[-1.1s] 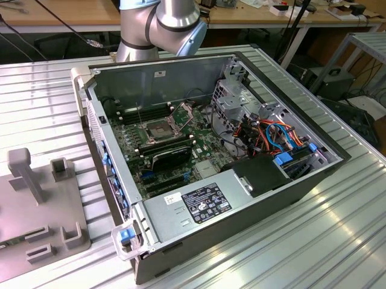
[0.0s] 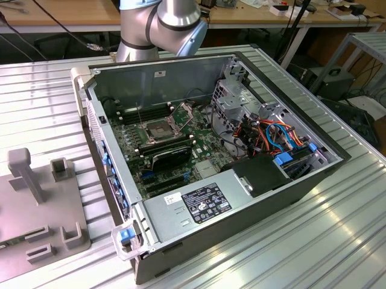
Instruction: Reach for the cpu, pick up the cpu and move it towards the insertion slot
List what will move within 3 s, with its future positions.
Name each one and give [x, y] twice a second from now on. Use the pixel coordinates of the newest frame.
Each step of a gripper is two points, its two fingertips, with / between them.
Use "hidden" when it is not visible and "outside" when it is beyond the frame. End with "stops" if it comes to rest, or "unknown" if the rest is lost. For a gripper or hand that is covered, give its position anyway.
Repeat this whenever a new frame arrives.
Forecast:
square silver CPU chip: hidden hidden hidden [0, 128] [19, 125] [39, 122] [58, 119]
gripper: outside outside outside [19, 133]/outside [38, 130]/outside [57, 127]/[20, 132] [79, 123]/[45, 127]

